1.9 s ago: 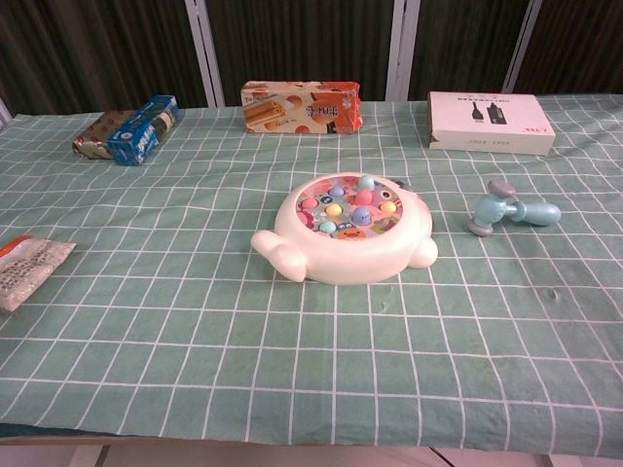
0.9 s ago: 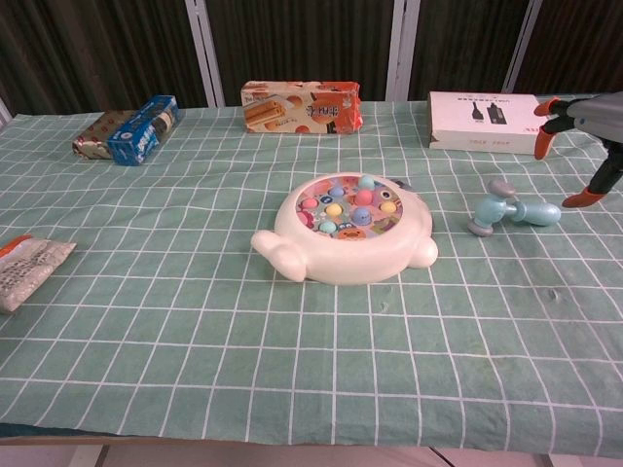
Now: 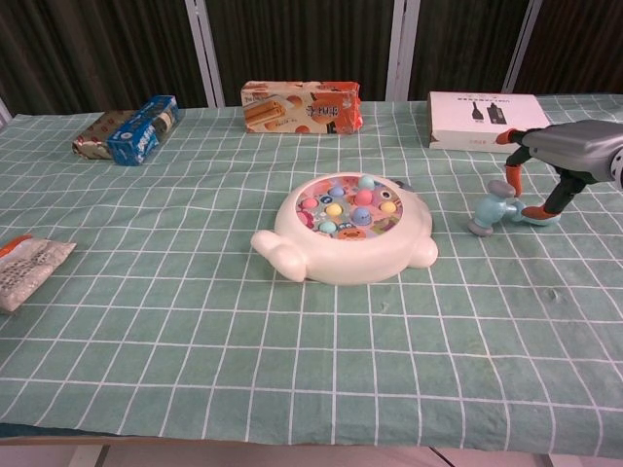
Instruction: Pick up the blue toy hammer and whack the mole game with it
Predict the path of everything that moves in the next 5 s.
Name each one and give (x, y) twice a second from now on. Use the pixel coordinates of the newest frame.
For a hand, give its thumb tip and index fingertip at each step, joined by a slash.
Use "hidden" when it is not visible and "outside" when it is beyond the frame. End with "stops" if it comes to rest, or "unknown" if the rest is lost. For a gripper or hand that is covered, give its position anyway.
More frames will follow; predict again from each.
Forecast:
blue toy hammer: (511, 209) (511, 209) (511, 209) (512, 211) (514, 211) (516, 209) (518, 208) (517, 208) (517, 208) (516, 197) (482, 151)
robot hand: (523, 212)/(516, 196) (516, 215)/(510, 199) (514, 216)/(510, 202) (513, 218)/(511, 204) (514, 218)/(513, 204) (515, 217)/(516, 203) (515, 215)/(517, 202) (514, 216)/(516, 203) (513, 216)/(515, 203) (512, 205)/(515, 192) (479, 159)/(480, 144)

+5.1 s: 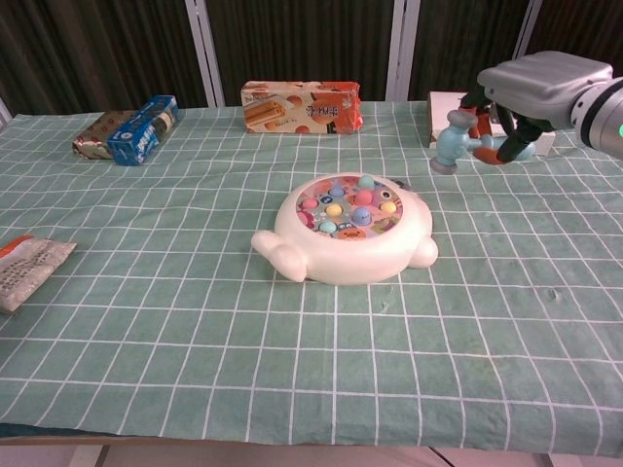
blue toy hammer: (477, 145) (398, 142) (379, 156) (384, 165) (389, 164) (391, 150) (389, 150) (397, 144) (466, 151) (501, 191) (499, 206)
robot hand: (474, 153)/(475, 137) (396, 149)/(393, 134) (381, 162)/(377, 148) (386, 170)/(381, 157) (390, 170)/(385, 156) (392, 157)/(388, 143) (392, 158)/(388, 143) (399, 152)/(395, 136) (463, 161)/(462, 144) (498, 201)/(498, 185) (494, 216)/(496, 200)

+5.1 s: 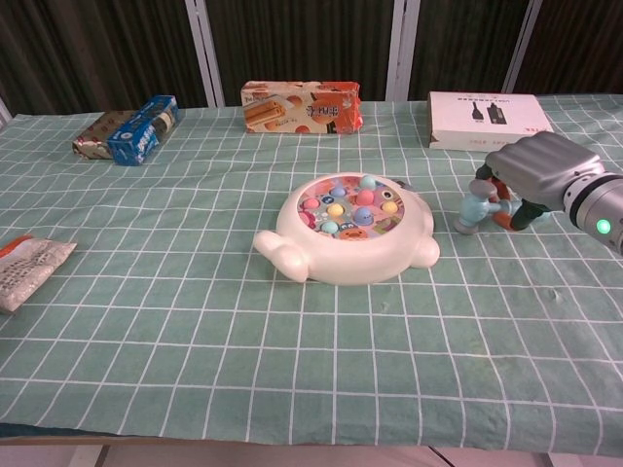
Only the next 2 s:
robot hand: (493, 217)/(494, 201) (493, 218)/(494, 202) (497, 220)/(487, 197) (526, 223)/(499, 164) (565, 228)/(521, 121)

